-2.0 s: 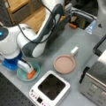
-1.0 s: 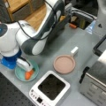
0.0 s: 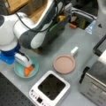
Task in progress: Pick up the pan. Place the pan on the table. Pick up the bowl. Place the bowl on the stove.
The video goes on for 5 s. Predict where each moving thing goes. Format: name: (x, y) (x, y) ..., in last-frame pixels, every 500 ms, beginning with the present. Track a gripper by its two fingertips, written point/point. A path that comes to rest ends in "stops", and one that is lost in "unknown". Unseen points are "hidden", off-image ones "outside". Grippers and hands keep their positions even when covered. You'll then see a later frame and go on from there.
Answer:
teal bowl: (26, 67) (26, 64) (30, 68) (36, 73) (42, 77) (46, 80) (48, 81) (48, 83) (49, 84) (49, 85) (48, 86)
orange toy carrot: (29, 70) (29, 68) (33, 71) (39, 77) (45, 81) (48, 84) (50, 85) (50, 88) (50, 89) (50, 90) (51, 91)
gripper: (18, 61)/(19, 61) (18, 58)/(18, 58) (22, 61)/(22, 61) (28, 65)/(28, 65) (34, 68)/(34, 68) (38, 71)/(38, 71) (39, 72)/(40, 72) (40, 74)/(40, 75) (40, 76)/(41, 76) (40, 77)/(41, 77) (40, 77)/(41, 78)

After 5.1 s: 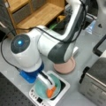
orange toy carrot: (51, 91) (52, 89) stops
gripper: (39, 77)/(41, 79) (36, 74)/(44, 82) (34, 70)/(45, 80) (34, 65)/(45, 75) (36, 61)/(48, 71) (42, 53)/(55, 63) (49, 43)/(62, 52) (54, 37)/(67, 45) (56, 35)/(69, 43) (62, 34)/(75, 41) (64, 35)/(77, 42)

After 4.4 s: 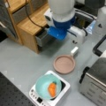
gripper: (61, 34)/(74, 41) (64, 34)/(76, 42) (65, 37)/(77, 44) (65, 40)/(77, 47) (67, 40)/(78, 46) (69, 38)/(80, 45) (69, 39)/(80, 46) (68, 42)/(80, 49) (67, 45)/(79, 51) (68, 46)/(78, 52) (68, 47)/(79, 54)

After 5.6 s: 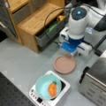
pink pan with white handle: (65, 63) (65, 63) (65, 63) (66, 63) (66, 63) (66, 61) (67, 57) (67, 52) (65, 48) (64, 46) (61, 43)
gripper: (68, 48)/(79, 54) (69, 49)/(79, 55) (69, 50)/(79, 56) (72, 53)/(76, 56) (72, 54)/(75, 55) (72, 52)/(75, 53) (73, 47)/(76, 49) (73, 42)/(76, 44) (72, 38)/(75, 40) (71, 37)/(74, 38) (69, 34)/(72, 36)

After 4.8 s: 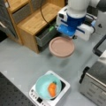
pink pan with white handle: (63, 46) (58, 41) (49, 43) (39, 45) (29, 47) (22, 52) (15, 56) (14, 60) (14, 65) (14, 67) (14, 70)
gripper: (70, 36)/(73, 38) (67, 31)/(70, 33) (63, 30)/(66, 32) (52, 33)/(55, 35) (41, 36)/(44, 38) (33, 39)/(36, 41) (26, 44)/(29, 46) (26, 48)/(28, 50) (26, 53)/(29, 54) (25, 57)/(28, 58) (25, 58)/(28, 60)

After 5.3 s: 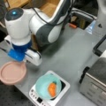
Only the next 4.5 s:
pink pan with white handle: (14, 71) (14, 72) (15, 73) (16, 74) (17, 75) (18, 76) (18, 76) (18, 76) (19, 78) (19, 78)
gripper: (25, 59)/(28, 61) (26, 60)/(28, 62) (26, 61)/(29, 63) (27, 62)/(29, 64) (28, 63)/(30, 65) (28, 64)/(31, 65) (29, 64)/(31, 66) (29, 64)/(31, 66) (27, 64)/(32, 67) (25, 64)/(34, 70)

